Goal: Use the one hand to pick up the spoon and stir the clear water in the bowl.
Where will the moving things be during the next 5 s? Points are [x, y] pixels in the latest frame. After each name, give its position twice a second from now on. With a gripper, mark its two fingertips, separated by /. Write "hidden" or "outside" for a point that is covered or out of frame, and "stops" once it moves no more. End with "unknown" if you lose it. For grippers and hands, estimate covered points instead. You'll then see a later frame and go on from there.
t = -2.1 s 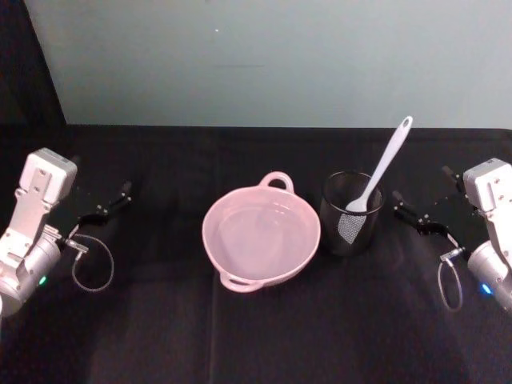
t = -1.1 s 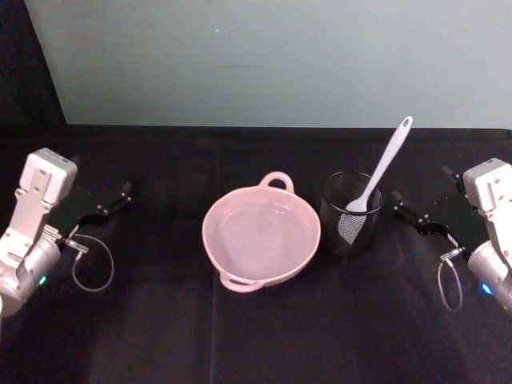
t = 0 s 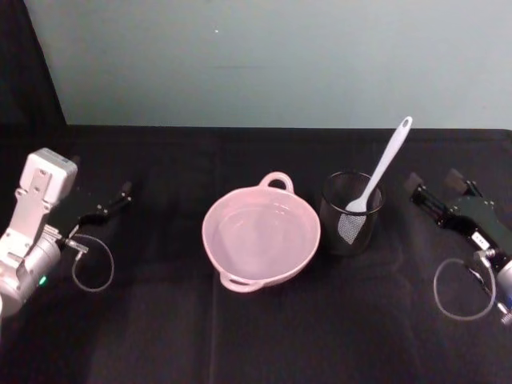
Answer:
white silicone spatula spoon: [374, 183] [374, 183] [374, 183] [374, 183] [374, 183] [374, 178] [376, 170] [375, 125] [318, 106] [286, 135] [264, 174]
robot's right gripper: [408, 180]/[447, 175] [390, 163]/[421, 167] [369, 154]/[401, 158] [366, 150]/[398, 152] [372, 150]/[391, 152] [382, 152]/[386, 153] [381, 144]/[386, 144] [382, 96]/[387, 94] [328, 60]/[333, 57] [260, 125]/[264, 121] [259, 153]/[262, 149]

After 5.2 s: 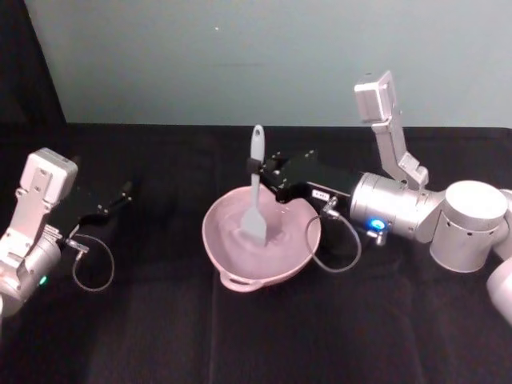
white silicone spatula spoon: [255, 190] [242, 175] [263, 181] [260, 196] [240, 195] [256, 172] [261, 192] [242, 199] [253, 176] [276, 185] [240, 208]
robot's right gripper: [248, 166]/[252, 162] [236, 152]/[241, 149] [261, 141]/[266, 137] [253, 173]/[257, 169] [222, 173]/[226, 169] [251, 139]/[256, 135] [257, 175]/[262, 171] [227, 178]/[231, 174] [246, 141]/[251, 137] [271, 159]/[276, 155] [231, 181]/[235, 177]

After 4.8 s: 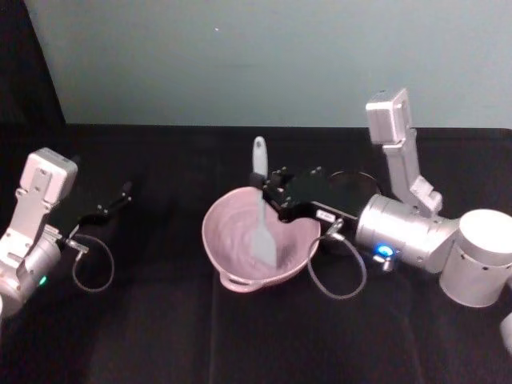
white silicone spatula spoon: [262, 206] [239, 188] [258, 167] [262, 175] [237, 195] [259, 161] [284, 182] [275, 175] [264, 166] [276, 172] [259, 193]
robot's right gripper: [252, 180]/[256, 176] [221, 167]/[225, 163] [253, 138]/[258, 134] [264, 158]/[268, 154] [228, 175]/[233, 170] [254, 134]/[258, 131] [282, 155]/[286, 152] [234, 181]/[238, 177] [247, 142]/[252, 139] [278, 144]/[283, 140] [248, 178]/[253, 173]

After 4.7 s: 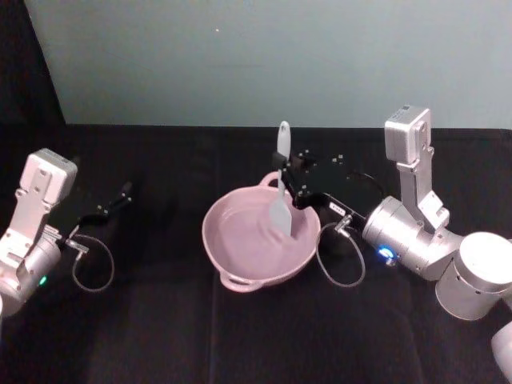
white silicone spatula spoon: [282, 182] [239, 202] [261, 164] [281, 175] [258, 195] [259, 174] [295, 149] [339, 127] [381, 121] [386, 142] [376, 168]
robot's right gripper: [274, 159]/[279, 155] [231, 178]/[236, 174] [251, 133]/[256, 129] [280, 148]/[285, 144] [248, 178]/[253, 174] [255, 143]/[260, 140] [285, 121]/[290, 119] [343, 92]/[348, 92] [415, 80]/[420, 81] [402, 110]/[407, 112] [398, 137]/[402, 139]

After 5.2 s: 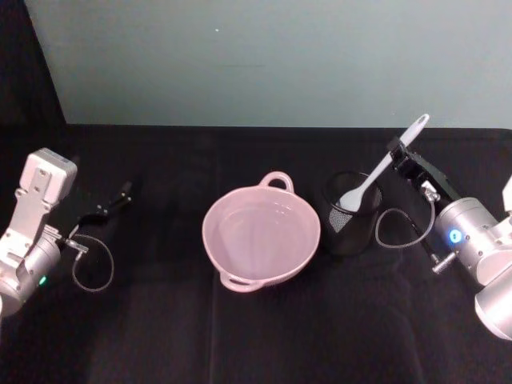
white silicone spatula spoon: [374, 177] [371, 183] [368, 187] stops
robot's right gripper: [393, 145]/[397, 147] [388, 151]/[392, 153] [382, 156]/[387, 158] [378, 155]/[383, 157] [374, 153]/[386, 158] [366, 149]/[393, 160] [362, 151]/[397, 164] [380, 177]/[418, 187] [416, 195]/[463, 197] [432, 208]/[485, 203] [428, 213]/[480, 208]

